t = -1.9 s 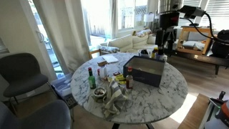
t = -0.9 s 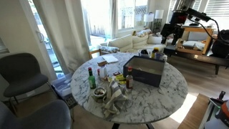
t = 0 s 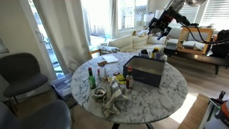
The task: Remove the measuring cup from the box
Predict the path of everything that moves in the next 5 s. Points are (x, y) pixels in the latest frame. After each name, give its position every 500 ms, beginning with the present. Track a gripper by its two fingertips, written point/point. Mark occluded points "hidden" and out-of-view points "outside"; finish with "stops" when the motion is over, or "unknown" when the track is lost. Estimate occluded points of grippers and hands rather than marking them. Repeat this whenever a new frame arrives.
gripper: (157, 40)/(148, 35) (153, 49)/(144, 45) (152, 52)/(142, 48) (152, 66)/(142, 63) (152, 66)/(141, 63) (155, 69)/(145, 68) (154, 69)/(144, 69) (151, 69)/(142, 69) (149, 68)/(140, 68) (141, 70)/(133, 69) (137, 70)/(131, 70)

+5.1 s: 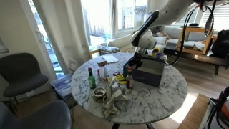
translucent white measuring cup: hidden hidden hidden hidden (136, 69) (144, 66) (143, 64) (143, 71) (143, 77) (145, 85) (148, 93)
gripper: (136, 70)/(130, 70) (132, 72)/(127, 72) (129, 73)/(129, 73) (129, 72)/(129, 72) (137, 69)/(137, 69) (149, 64)/(148, 64) (144, 62)/(144, 63) (143, 72)/(143, 72) (145, 74)/(144, 74) (146, 83)/(146, 83) (150, 88)/(148, 90)

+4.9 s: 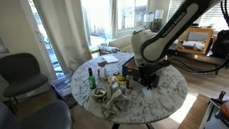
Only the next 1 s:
translucent white measuring cup: (147, 93) (152, 97) (157, 102)
gripper: (150, 88)/(149, 89) (152, 84)/(145, 89) (146, 76)/(137, 82)

